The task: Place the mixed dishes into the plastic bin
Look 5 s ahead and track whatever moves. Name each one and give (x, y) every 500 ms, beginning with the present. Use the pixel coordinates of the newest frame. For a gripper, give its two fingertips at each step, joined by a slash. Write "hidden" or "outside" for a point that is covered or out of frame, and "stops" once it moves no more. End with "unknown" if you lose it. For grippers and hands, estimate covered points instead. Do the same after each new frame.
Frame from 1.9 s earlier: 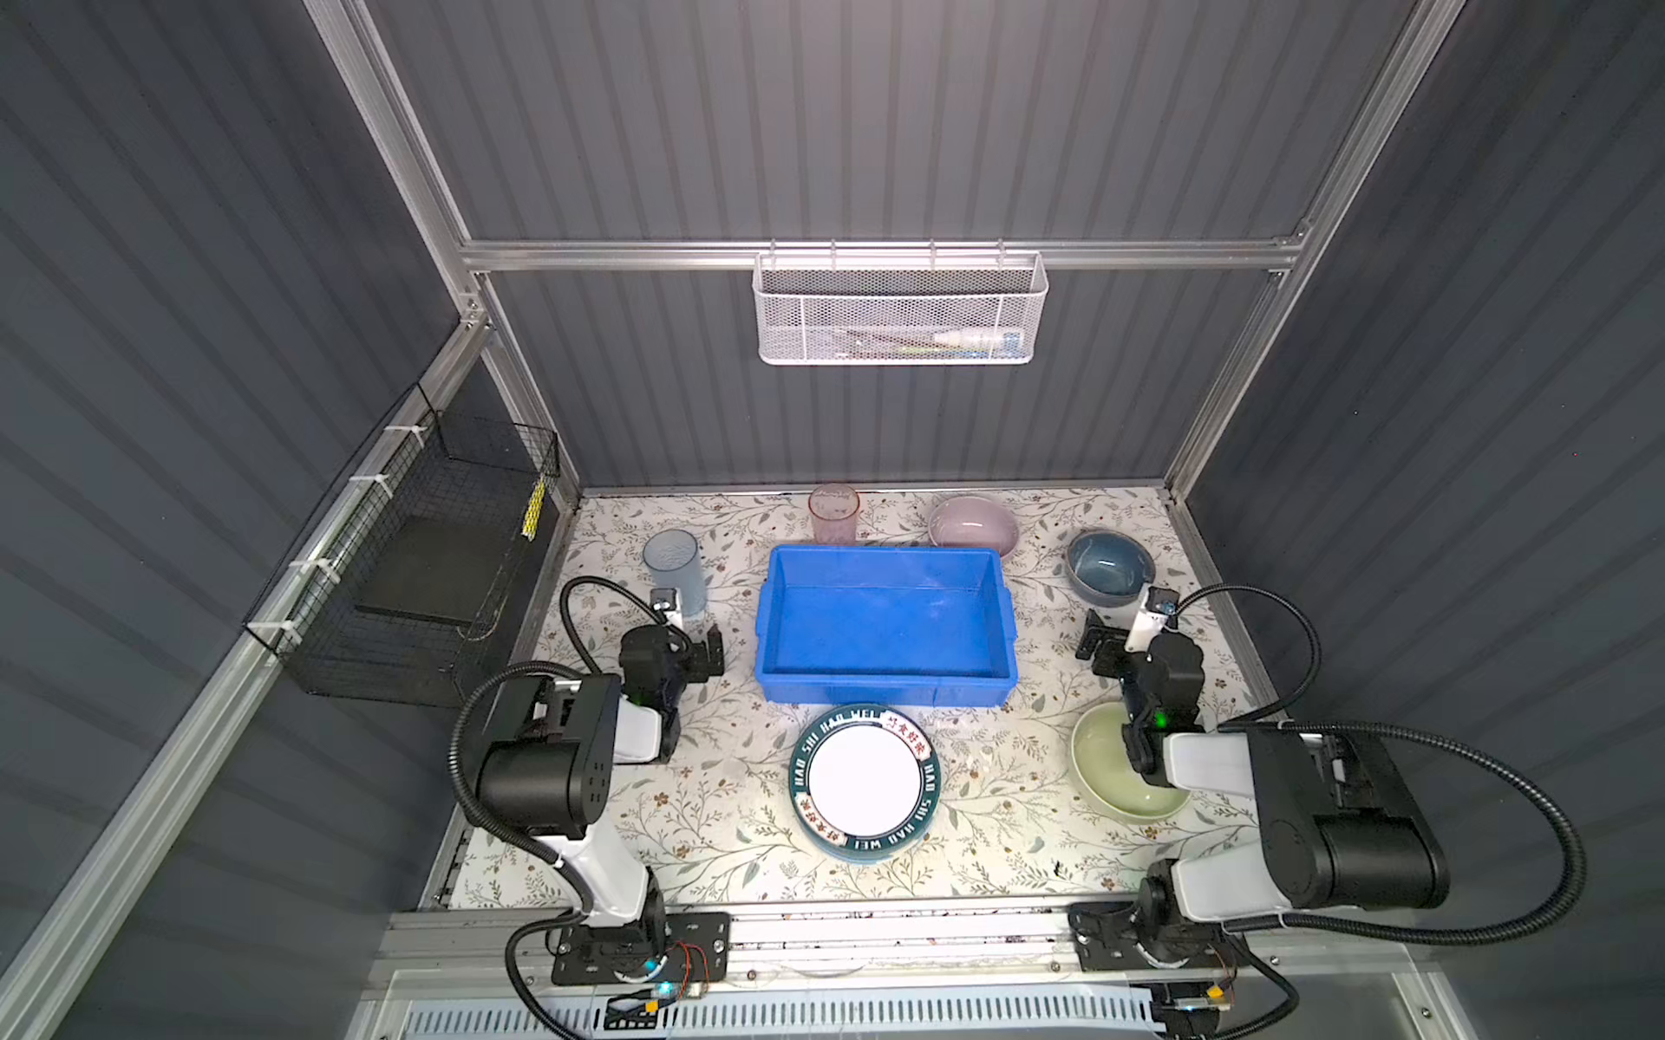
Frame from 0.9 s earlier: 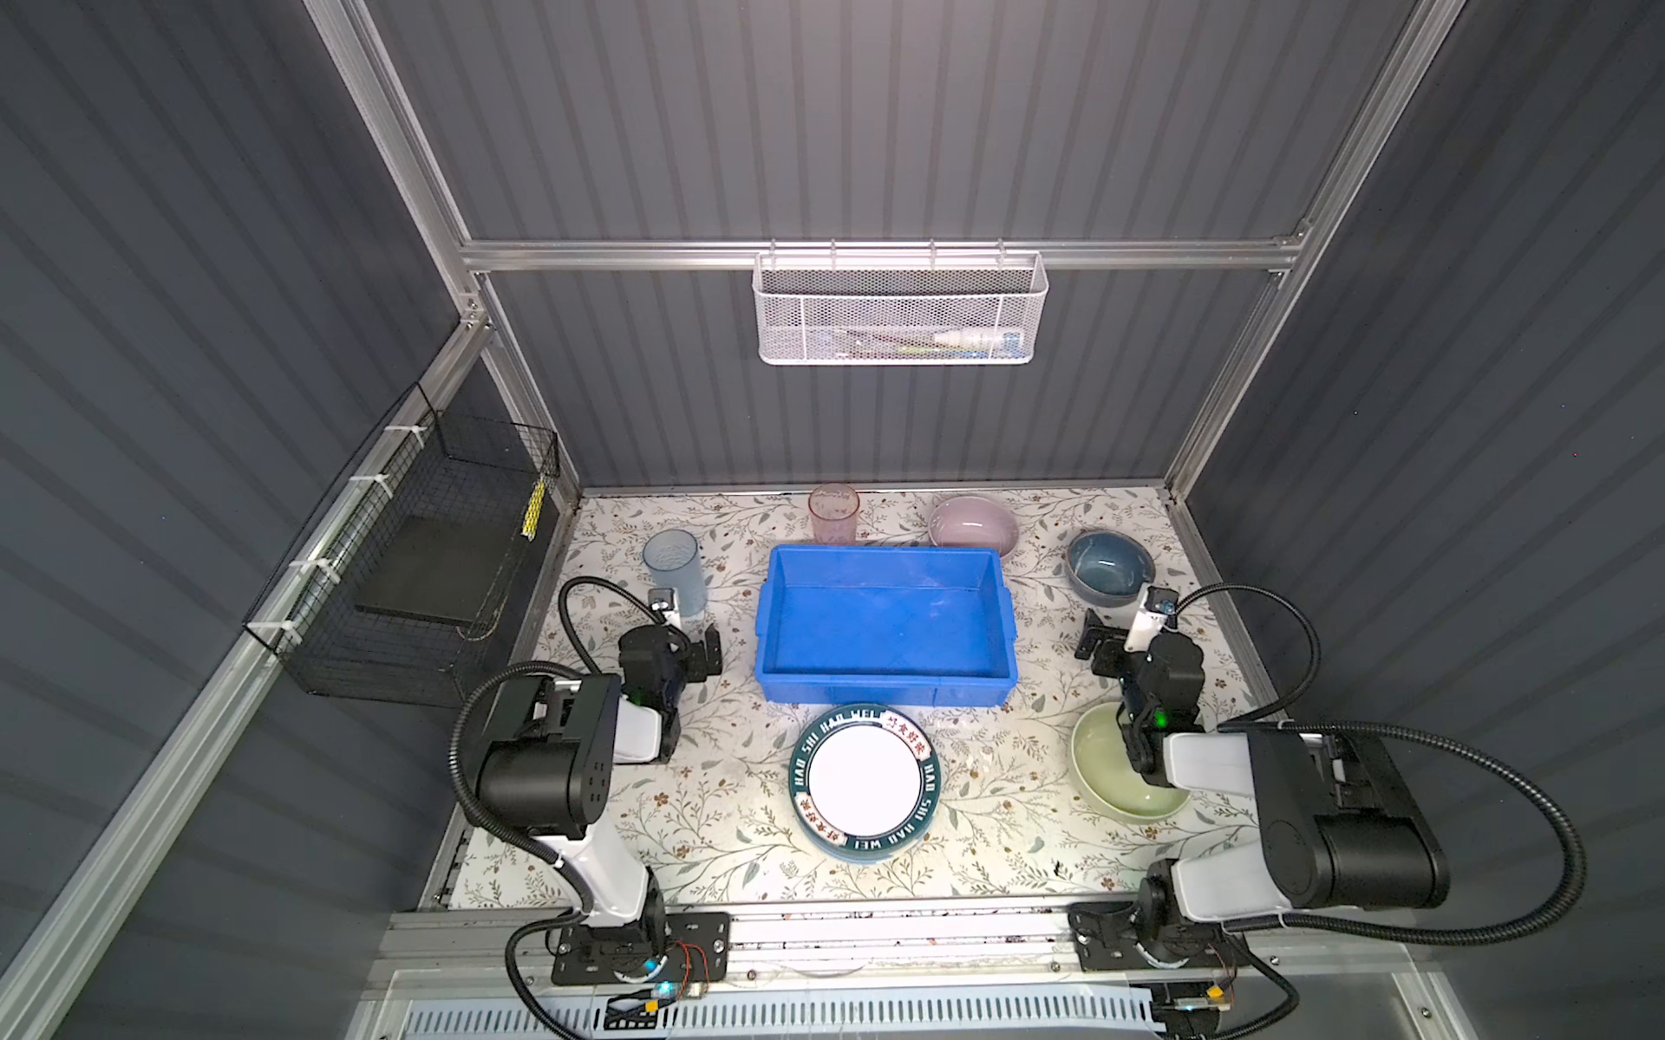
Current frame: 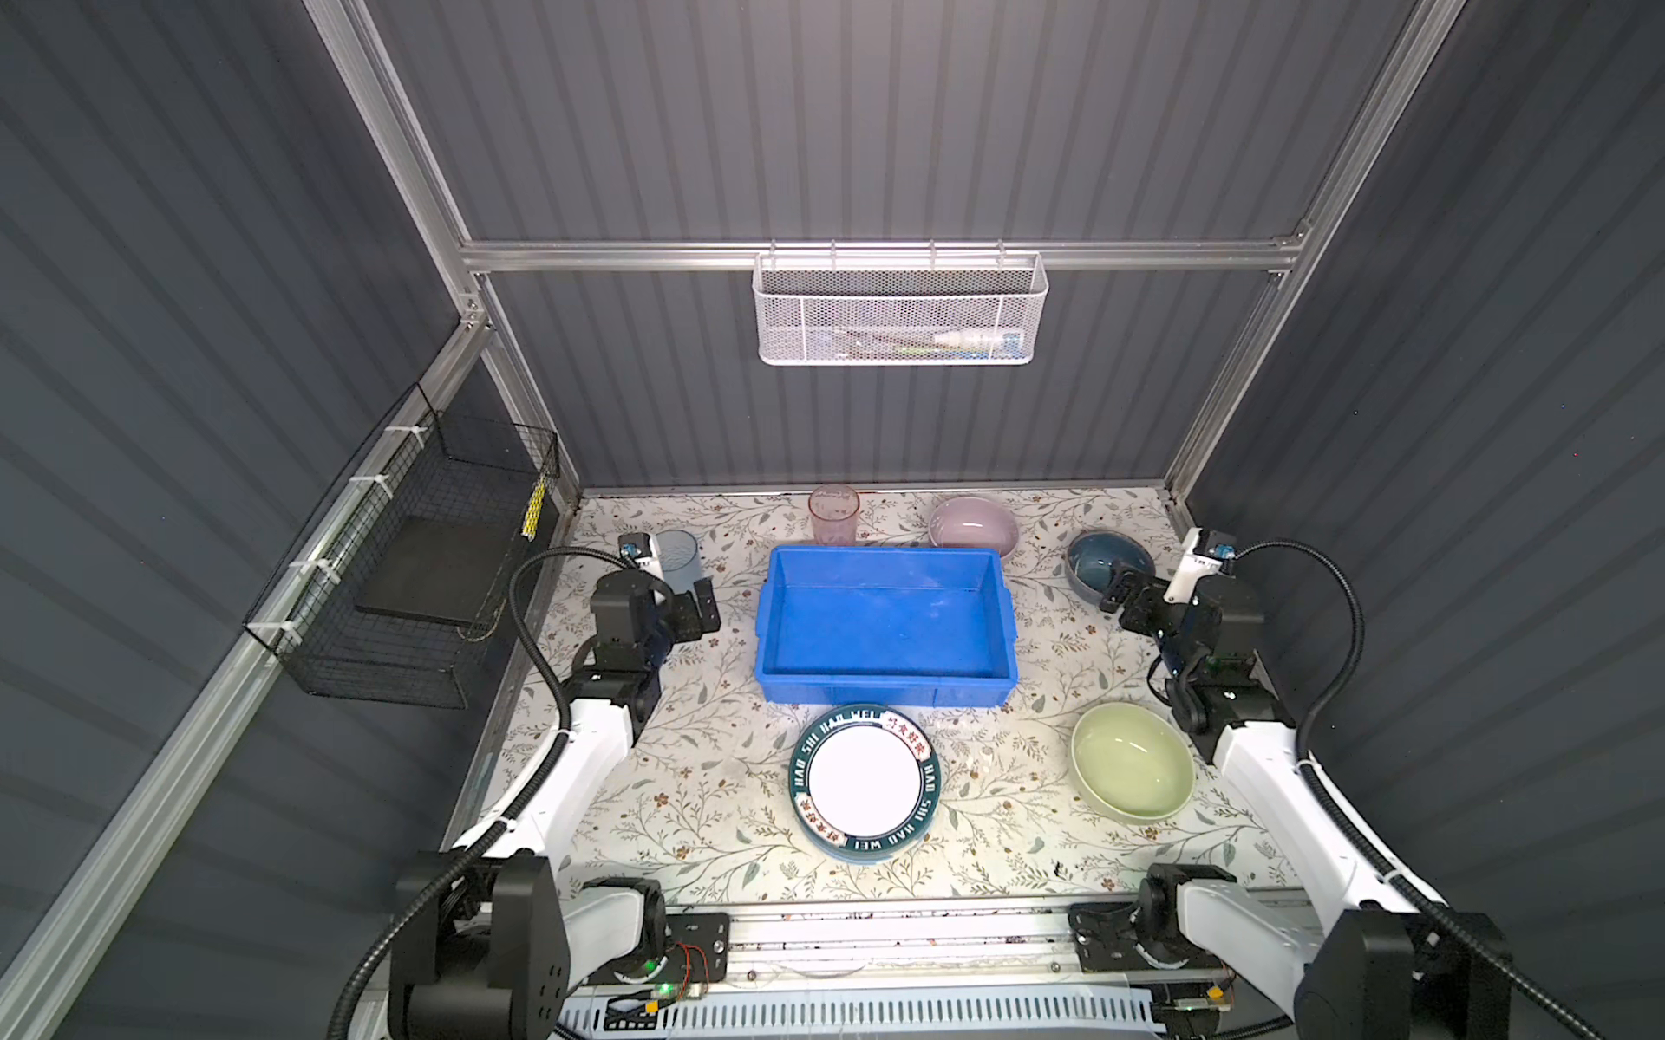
robot's left gripper: (642, 587)/(706, 578) (709, 646)/(768, 639) (740, 715)/(784, 705) (763, 752)/(793, 742) (783, 773)/(803, 769) stops
robot's right gripper: (1114, 564)/(1179, 582) (1042, 591)/(1099, 597) (972, 660)/(1016, 657) (959, 744)/(991, 739) (954, 760)/(975, 757) (935, 773)/(950, 772) (927, 770)/(939, 769) (926, 768)/(938, 768) (923, 761)/(935, 762) stops

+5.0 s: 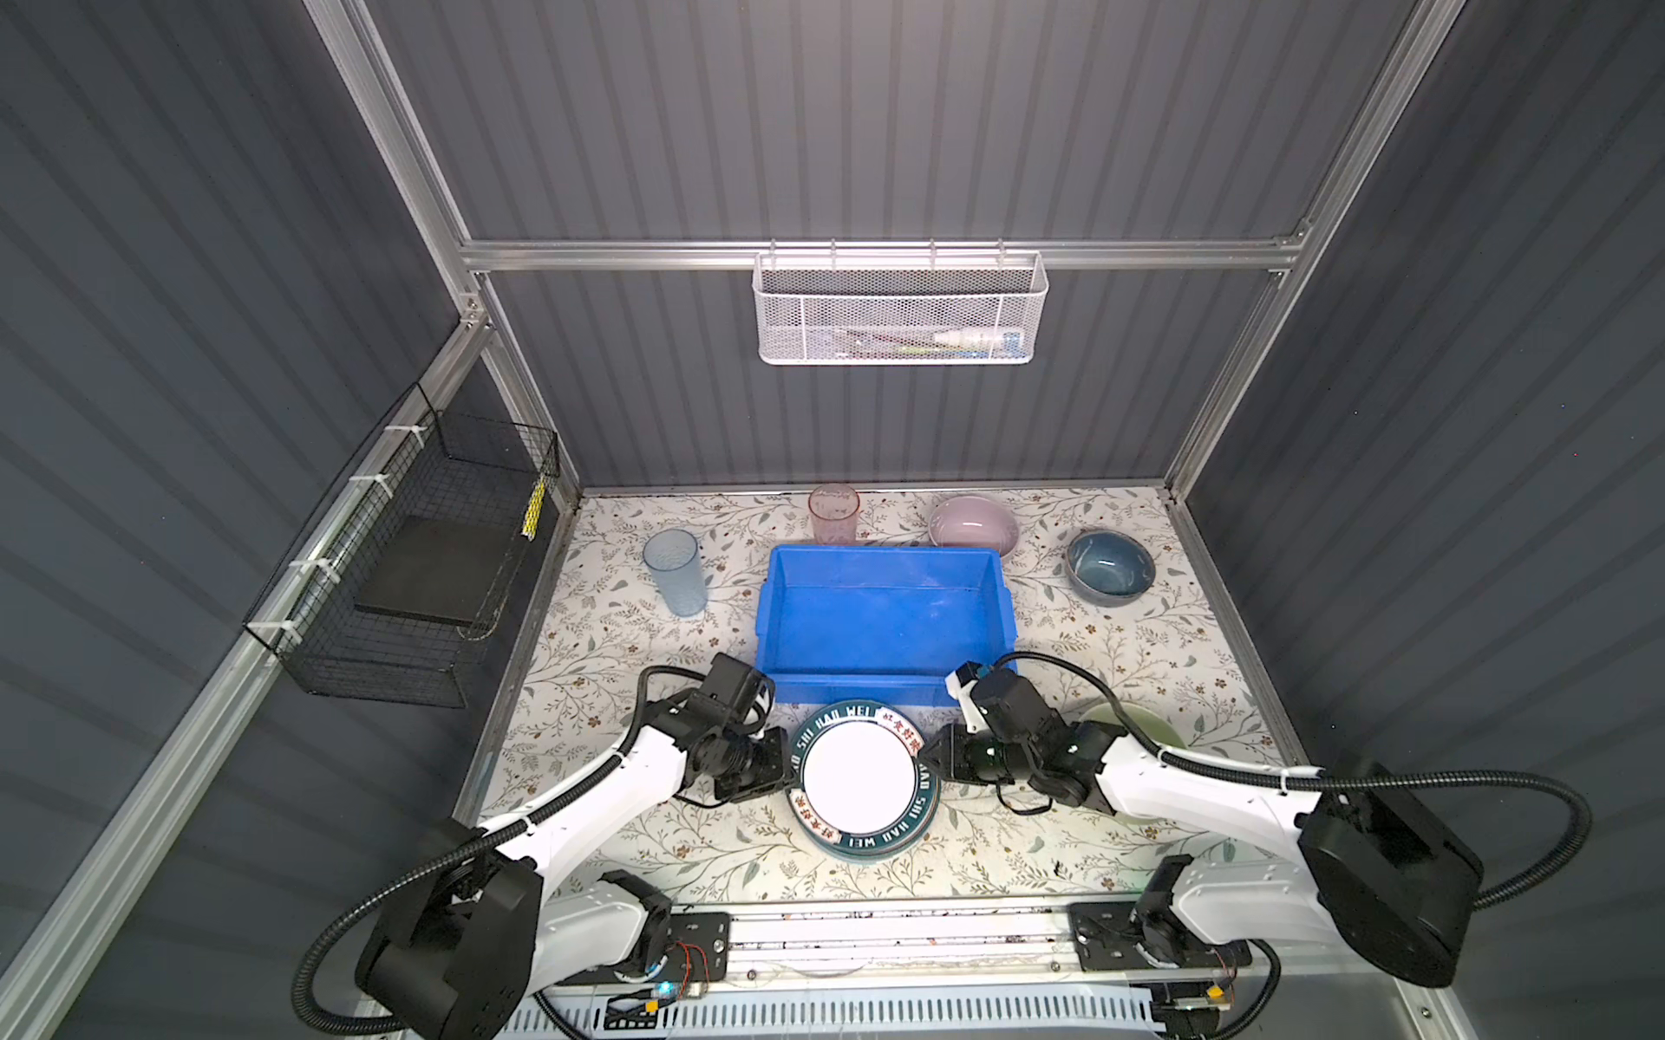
white plate with green lettered rim: (861, 775) (864, 772) (874, 762) (877, 775) (870, 751) (898, 675) (895, 616) (873, 609) (852, 614) (838, 620) (835, 626)
robot's left gripper: (793, 780)/(798, 778) (798, 774)/(802, 773) (808, 761)/(813, 760) (806, 773)/(814, 771) (757, 757)/(791, 748) (726, 691)/(758, 680) (737, 641)/(761, 636) (753, 643)/(771, 640) stops
robot's right gripper: (917, 759)/(928, 760) (920, 759)/(932, 761) (915, 755)/(924, 757) (924, 765)/(927, 766) (915, 744)/(918, 744) (948, 670)/(951, 671) (940, 609)/(944, 610) (907, 597)/(911, 599) (883, 611)/(887, 613) (865, 612)/(876, 617) (864, 616)/(883, 624)

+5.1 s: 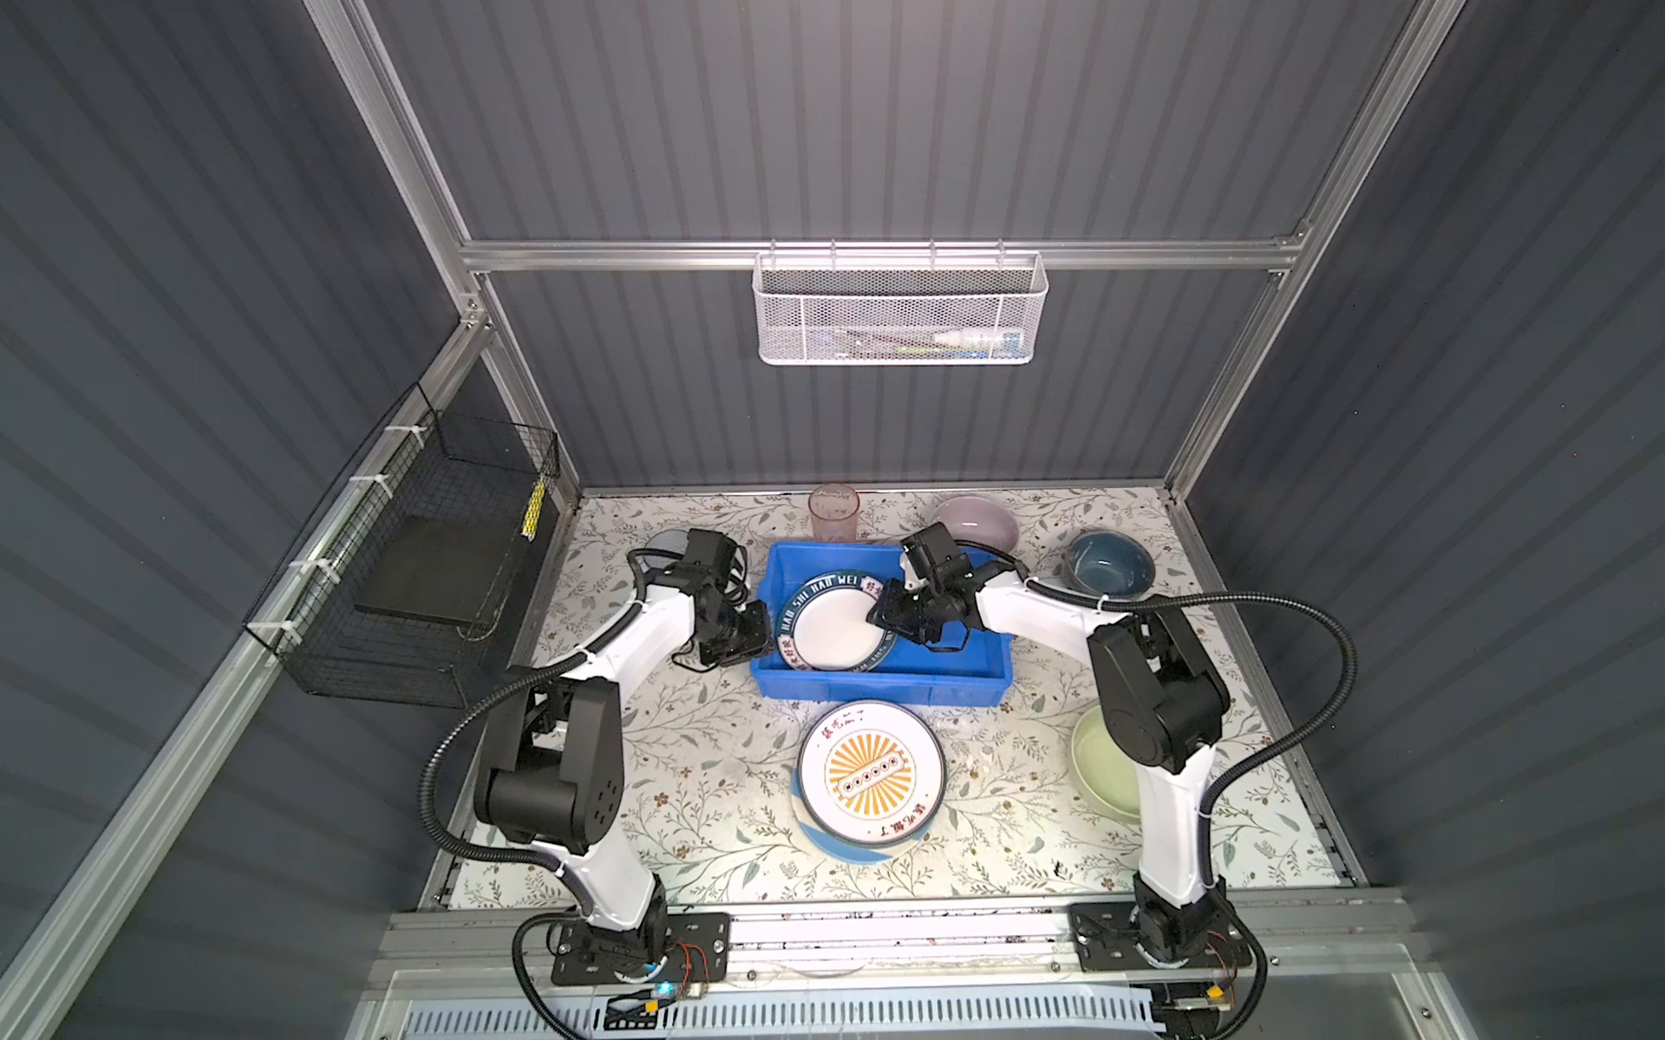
robot's left gripper: (762, 647)/(775, 643) (759, 643)/(774, 639) (749, 642)/(774, 636) (754, 685)/(780, 679) (773, 735)/(796, 731) (784, 758)/(800, 756) (799, 764)/(810, 763) stops
robot's right gripper: (865, 619)/(885, 628) (871, 628)/(897, 638) (878, 627)/(913, 636) (907, 617)/(946, 624) (936, 734)/(972, 735) (938, 767)/(964, 770) (929, 770)/(948, 773) stops

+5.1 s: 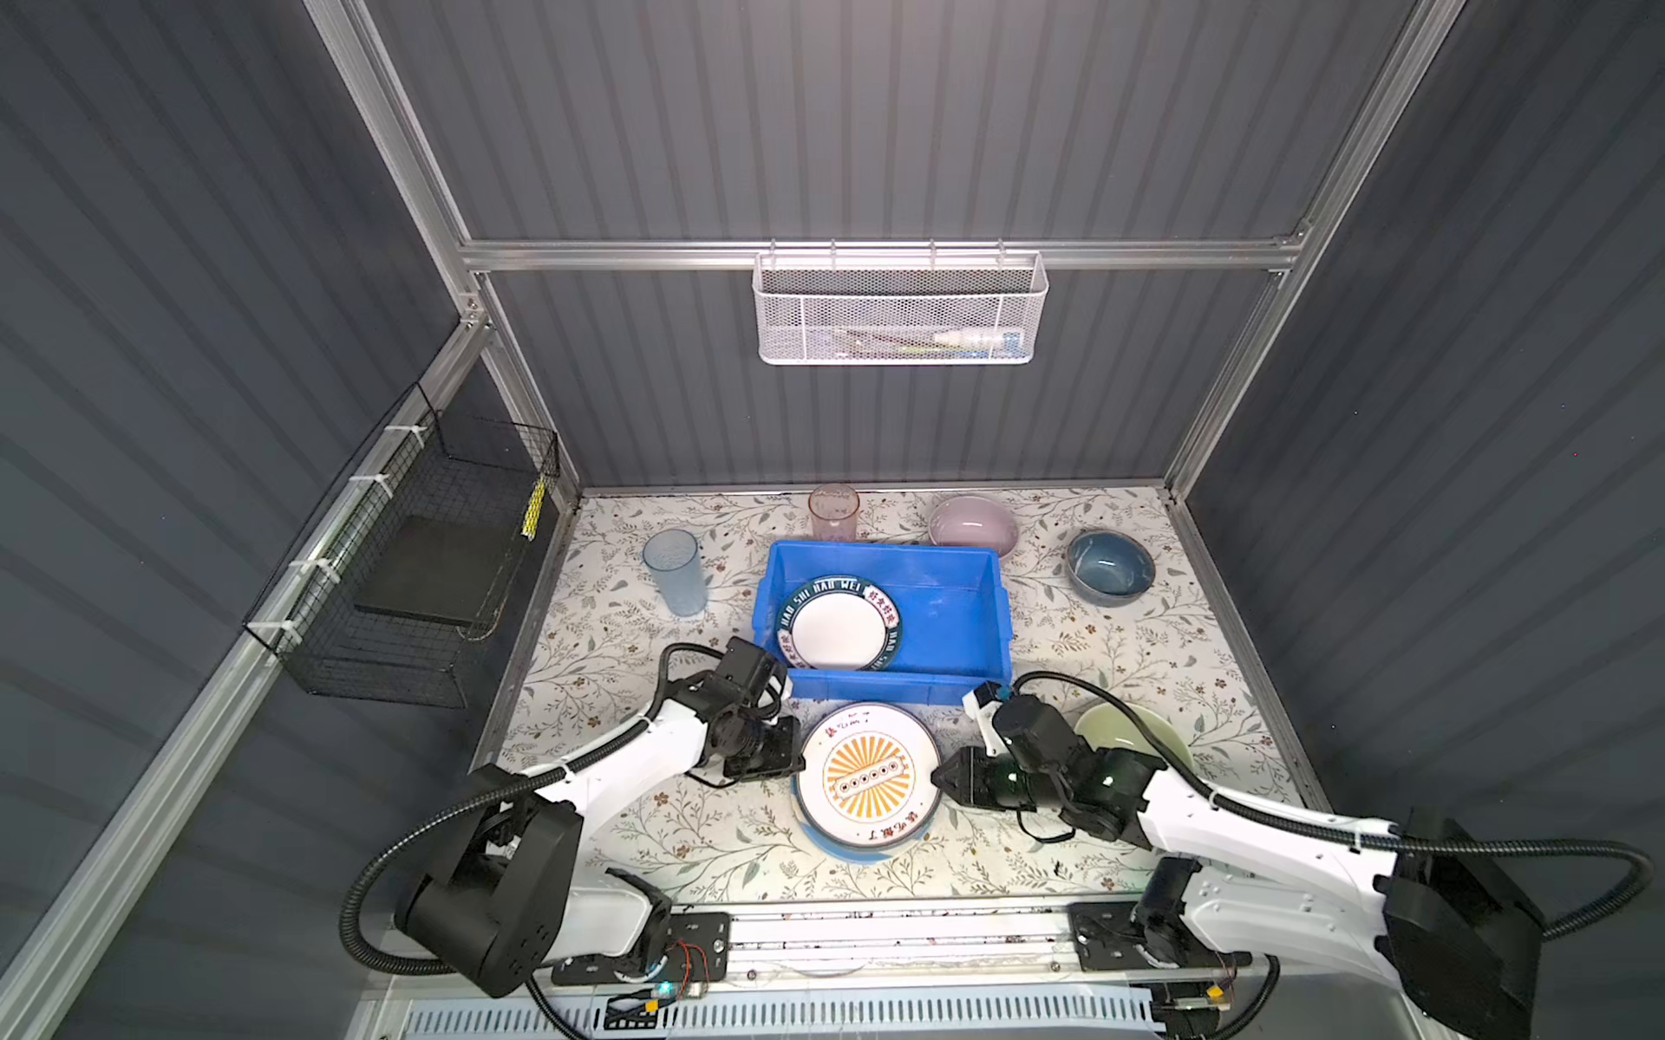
white plate with orange sunburst: (866, 772) (864, 762) (869, 765) (873, 755) (883, 689) (890, 606) (866, 600) (843, 616) stops
robot's left gripper: (802, 762)/(806, 761) (798, 764)/(803, 764) (797, 765)/(805, 764) (787, 724)/(815, 721) (751, 660)/(785, 651) (745, 649)/(773, 644) stops
robot's right gripper: (931, 778)/(943, 780) (911, 752)/(920, 753) (927, 762)/(930, 763) (935, 758)/(937, 758) (948, 703)/(951, 703) (946, 596)/(949, 597) (918, 594)/(920, 595) (890, 613)/(892, 614) (872, 615)/(884, 620) (875, 619)/(898, 629) (872, 617)/(901, 626)

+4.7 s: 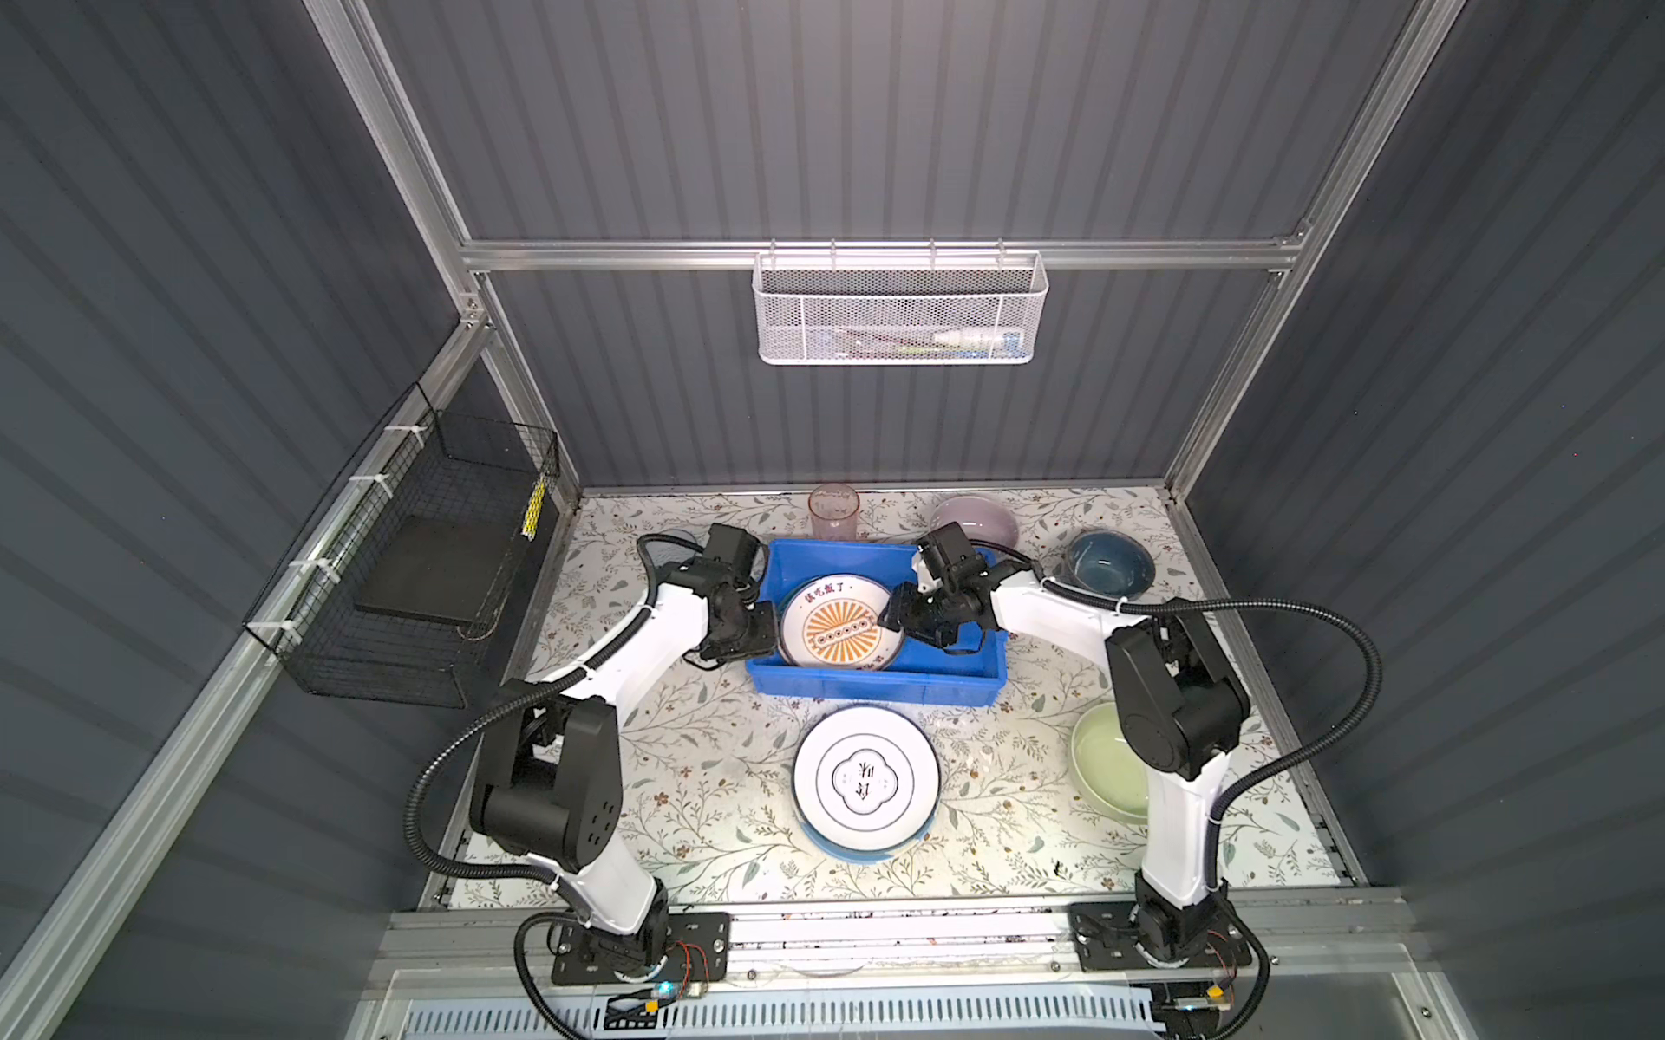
robot's left gripper: (752, 645)/(772, 641) (753, 645)/(773, 641) (754, 643)/(775, 639) (754, 643)/(775, 639) (757, 643)/(776, 640) (749, 643)/(778, 638) (745, 638)/(779, 635) (773, 716)/(804, 718) (781, 753)/(802, 751) (793, 765)/(809, 763) (798, 774)/(805, 773)
robot's right gripper: (877, 623)/(903, 632) (865, 619)/(894, 627) (871, 620)/(905, 625) (880, 618)/(919, 620) (859, 633)/(898, 634) (865, 633)/(906, 634) (906, 614)/(951, 615) (932, 701)/(971, 699) (931, 763)/(964, 762) (922, 771)/(951, 772) (915, 776)/(939, 778)

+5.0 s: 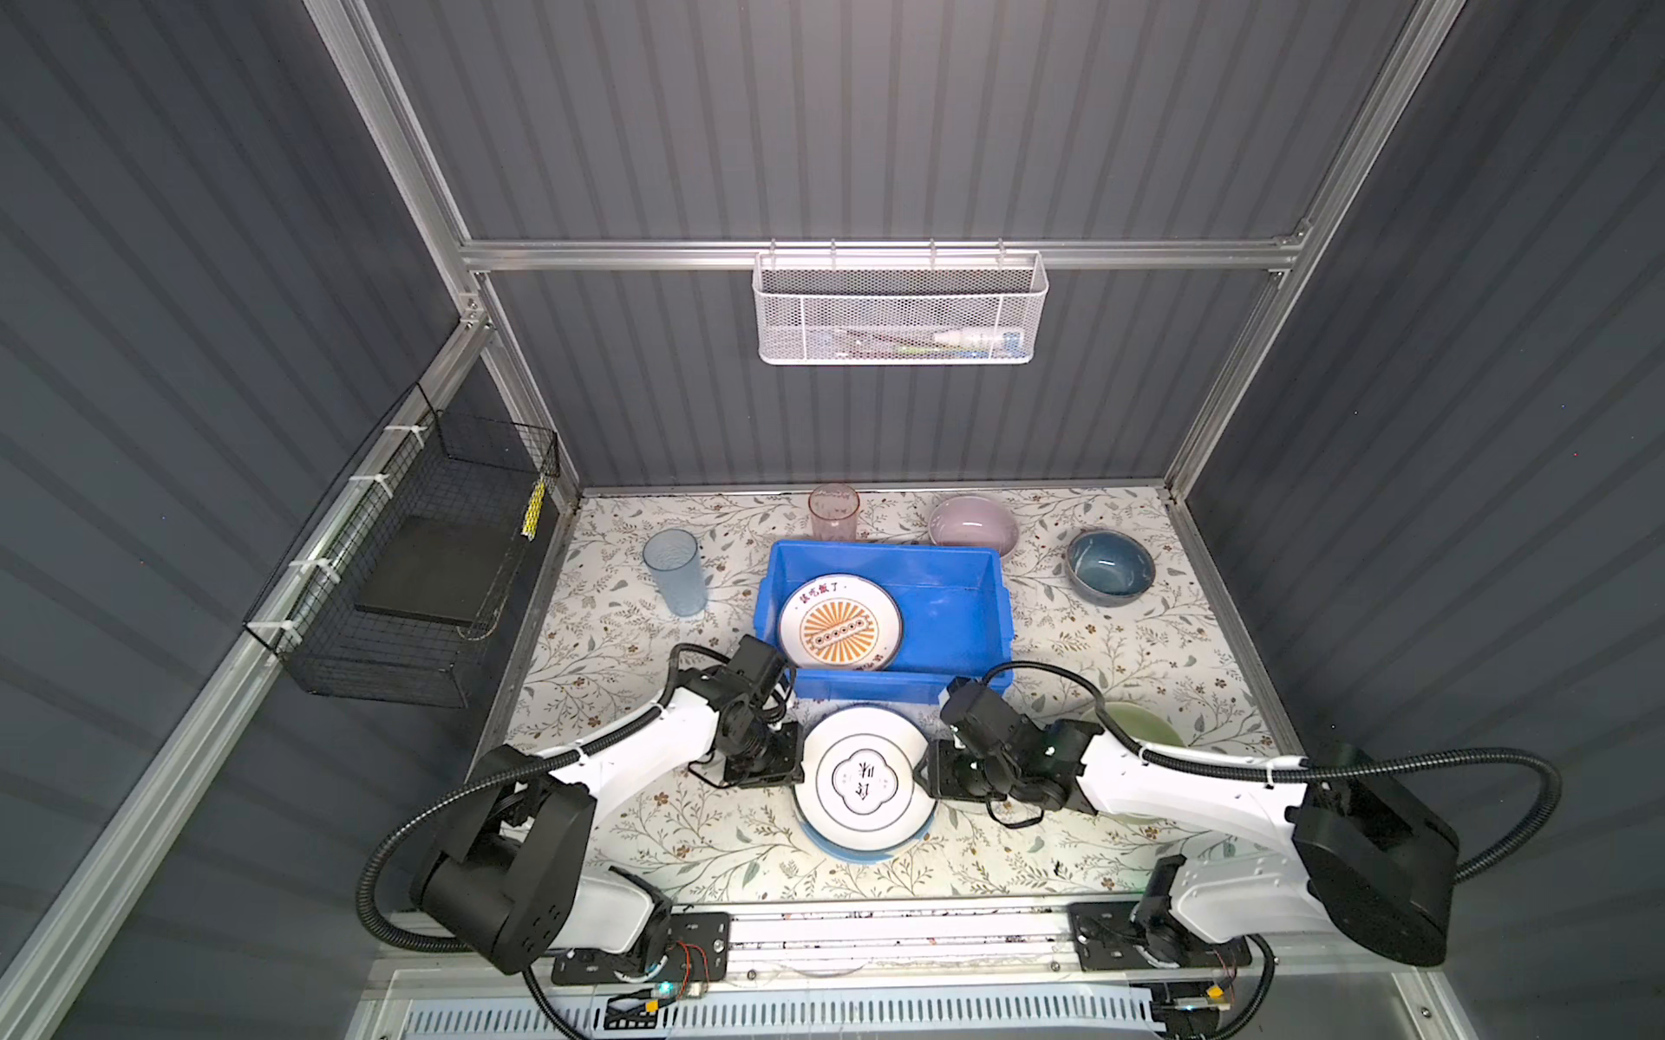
white plate with black characters: (866, 777) (869, 780) (869, 776) (866, 772) (873, 773) (876, 724) (872, 641) (859, 595) (842, 605) stops
robot's left gripper: (798, 774)/(805, 773) (803, 772)/(807, 771) (802, 774)/(806, 773) (798, 775)/(805, 774) (788, 752)/(810, 749) (755, 680)/(794, 675) (736, 646)/(764, 644) (753, 638)/(773, 637) stops
robot's right gripper: (915, 776)/(939, 778) (926, 782)/(940, 784) (924, 774)/(932, 775) (914, 759)/(917, 759) (924, 768)/(927, 769) (952, 699)/(954, 700) (938, 612)/(941, 612) (900, 581)/(902, 582) (879, 595)/(882, 596) (874, 601)/(883, 606) (876, 604)/(901, 614)

